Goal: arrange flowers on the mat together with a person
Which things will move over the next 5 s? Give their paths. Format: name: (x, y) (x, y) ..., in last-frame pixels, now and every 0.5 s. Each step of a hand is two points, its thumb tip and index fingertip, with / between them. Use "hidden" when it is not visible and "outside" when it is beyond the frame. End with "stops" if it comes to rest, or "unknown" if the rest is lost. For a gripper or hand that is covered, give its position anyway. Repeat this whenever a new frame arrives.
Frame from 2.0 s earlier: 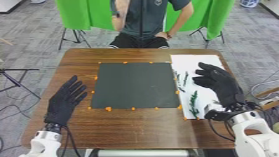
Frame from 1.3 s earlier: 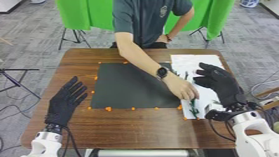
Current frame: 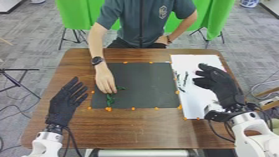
thin branched sprig with yellow-green buds: (225, 105) (225, 105) (225, 105) (225, 105) (225, 105) (225, 105) (225, 105) (225, 105) (220, 101) (207, 90) (186, 82)
right black-gloved robot hand: (198, 82)/(199, 66) (198, 82)/(199, 66) (198, 81)/(199, 66) (198, 76)/(201, 68) (217, 81)/(228, 74) (231, 96)/(252, 85) (230, 106)/(246, 97) (229, 109)/(242, 101) (223, 104)/(233, 98) (210, 90)/(217, 86) (189, 81)/(195, 77)
human hand with wristwatch on the left: (111, 90)/(116, 92) (109, 81)/(112, 84) (108, 43)/(106, 47) (115, 47)/(109, 50) (117, 47)/(112, 51) stops

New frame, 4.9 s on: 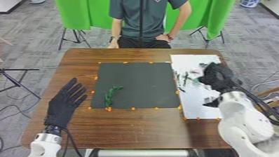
thin branched sprig with yellow-green buds: (196, 81) (147, 86) (133, 95) (130, 96) (129, 96) (131, 97) stops
dark green forked sprig: (181, 82) (181, 82) (181, 82) (181, 82) (181, 82) (181, 82) (181, 82) (181, 82) (181, 82) (179, 81) (173, 81)
left black-gloved robot hand: (73, 86)/(75, 79) (74, 87)/(76, 80) (76, 87)/(78, 80) (78, 86)/(81, 79) (81, 85)/(83, 78) (81, 85)/(84, 78) (80, 86)/(82, 78) (75, 86)/(77, 78) (70, 86)/(72, 79) stops
right black-gloved robot hand: (199, 79)/(205, 75) (151, 87)/(155, 82) (135, 95)/(139, 89) (131, 96)/(134, 90) (129, 95)/(132, 89) (127, 94)/(133, 84) (132, 88)/(140, 77) (162, 82)/(168, 72) (193, 76)/(196, 68) (204, 74)/(206, 66) (204, 74)/(206, 67)
human hand with wristwatch on the left: (118, 48)/(113, 51) (119, 48)/(114, 51) (119, 48)/(113, 51) (118, 48)/(112, 51) (117, 47)/(111, 51) (113, 47)/(106, 50) (115, 46)/(109, 49) (124, 42)/(122, 43) (133, 39)/(135, 38) (152, 51)/(157, 51) (162, 68)/(168, 68)
human hand with bracelet on the right: (163, 35)/(156, 38) (163, 35)/(156, 38) (163, 35)/(156, 38) (163, 35)/(156, 38) (163, 35)/(155, 38) (160, 29)/(154, 31) (152, 7)/(150, 5) (147, 24)/(144, 23) (142, 40)/(139, 42) (141, 47)/(138, 49) outside

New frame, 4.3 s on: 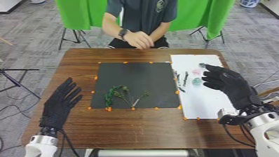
dark green forked sprig: (181, 82) (175, 81) (169, 81) (162, 87) (156, 94) (153, 96) (153, 96) (153, 96) (153, 96) (153, 96) hidden
light blue flower: (197, 82) (197, 82) (197, 82) (197, 82) (197, 82) (197, 82) (197, 82) (197, 82) (194, 82) (165, 77) (114, 80)
left black-gloved robot hand: (68, 86)/(71, 79) (69, 87)/(72, 79) (70, 87)/(73, 79) (71, 87)/(73, 80) (71, 87)/(73, 80) (71, 87)/(73, 80) (72, 88)/(74, 80) (72, 88)/(74, 81) (71, 88)/(73, 81) (61, 90)/(64, 83) (56, 93)/(58, 86)
right black-gloved robot hand: (204, 74)/(206, 66) (204, 74)/(206, 67) (203, 75)/(205, 67) (201, 78)/(202, 68) (200, 81)/(198, 69) (198, 83)/(197, 71) (198, 84)/(198, 73) (197, 85)/(198, 75) (192, 86)/(192, 77) (166, 81)/(162, 71) (117, 83)/(109, 74)
human hand with wristwatch on the left: (148, 45)/(153, 45) (158, 61)/(164, 61) (163, 71)/(169, 71) (148, 54)/(151, 56) (132, 38)/(133, 41) (129, 35)/(129, 39) (135, 41)/(133, 45) (139, 45)/(136, 49) stops

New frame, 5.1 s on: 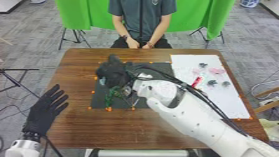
light blue flower: (104, 81) (99, 97) stops
dark blue flower: (212, 82) (212, 82) (212, 82) (212, 82) (212, 82) hidden (212, 82) hidden hidden (143, 65) (121, 76)
left black-gloved robot hand: (55, 93)/(58, 86) (58, 91)/(61, 84) (60, 89)/(63, 82) (62, 89)/(65, 82) (62, 90)/(65, 83) (67, 89)/(69, 82) (70, 89)/(72, 82) (72, 89)/(75, 82) stops
right black-gloved robot hand: (107, 85)/(99, 75) (99, 101)/(92, 91) (99, 98)/(89, 86) (99, 96)/(89, 84) (101, 81)/(98, 67) (150, 55)/(147, 45) (199, 66)/(200, 57) (203, 75)/(205, 67) (204, 79)/(206, 71) (202, 78)/(204, 70) (201, 78)/(203, 70)
human hand with wristwatch on the left: (139, 44)/(136, 48) (139, 44)/(136, 48) (139, 44)/(136, 48) (139, 44)/(136, 48) (139, 44)/(136, 48) (139, 44)/(137, 48) (144, 46)/(143, 50) (168, 58)/(172, 56) (194, 76)/(200, 71) (166, 73)/(171, 70) (118, 78)/(121, 73)

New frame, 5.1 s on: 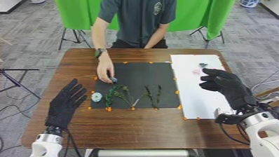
small grey-blue flower: hidden hidden hidden (226, 84) (226, 84) (226, 84) hidden (156, 72) (140, 80) (124, 88) (120, 90)
left black-gloved robot hand: (73, 87)/(76, 80) (73, 87)/(76, 80) (73, 88)/(75, 81) (71, 89)/(74, 82) (71, 89)/(74, 81) (72, 88)/(74, 80) (72, 88)/(74, 80) (73, 88)/(75, 81) (75, 88)/(77, 81) (77, 88)/(80, 80) (79, 87)/(81, 80)
right black-gloved robot hand: (201, 78)/(203, 70) (201, 78)/(203, 70) (204, 81)/(203, 67) (226, 76)/(228, 65) (225, 83)/(228, 75) (223, 86)/(225, 78) (223, 87)/(223, 79) (180, 79)/(177, 72) (143, 82)/(139, 75) (126, 89)/(121, 83) (122, 92)/(117, 85)
human hand with wristwatch on the left: (111, 82)/(113, 76) (120, 27)/(119, 32) (139, 44)/(137, 48) stops

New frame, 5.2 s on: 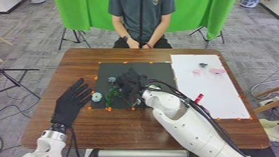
small pink flower: (197, 72) (197, 72) (197, 72) (197, 72) (197, 72) (197, 72) (181, 76) (142, 83) (137, 89) stops
left black-gloved robot hand: (79, 87)/(82, 79) (80, 87)/(82, 79) (79, 88)/(81, 80) (77, 89)/(79, 81) (75, 90)/(77, 82) (78, 89)/(80, 81) (78, 88)/(81, 81) (77, 90)/(79, 83) stops
right black-gloved robot hand: (123, 92)/(118, 85) (123, 93)/(117, 85) (147, 86)/(141, 75) (182, 77)/(179, 67) (218, 67)/(217, 58) (207, 76)/(211, 67) (206, 79)/(209, 70) (202, 78)/(205, 70) (199, 76)/(201, 68) (202, 74)/(203, 65) (217, 72)/(220, 58)
human hand with wristwatch on the left: (139, 44)/(137, 48) (139, 44)/(137, 48) (137, 41)/(136, 46) (134, 37)/(134, 41) (132, 33)/(132, 37) (161, 50)/(166, 48) (177, 76)/(183, 72) (137, 70)/(142, 67) (133, 51)/(136, 53) (139, 44)/(137, 49) (139, 45)/(137, 49)

